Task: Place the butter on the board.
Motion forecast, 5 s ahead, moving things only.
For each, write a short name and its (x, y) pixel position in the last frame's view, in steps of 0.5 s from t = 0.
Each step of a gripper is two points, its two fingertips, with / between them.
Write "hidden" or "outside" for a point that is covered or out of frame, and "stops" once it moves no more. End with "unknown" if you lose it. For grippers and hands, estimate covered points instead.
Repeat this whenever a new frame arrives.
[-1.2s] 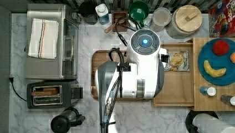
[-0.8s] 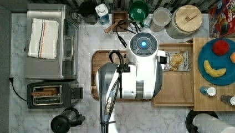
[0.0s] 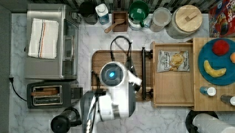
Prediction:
butter stick: hidden hidden (117, 89) (114, 88) (112, 87) stops
gripper: (124, 80)/(123, 77) (116, 91)/(115, 88) (114, 95)/(114, 92) (107, 90)/(107, 87) (107, 91)/(106, 87) (108, 95)/(105, 82) stops

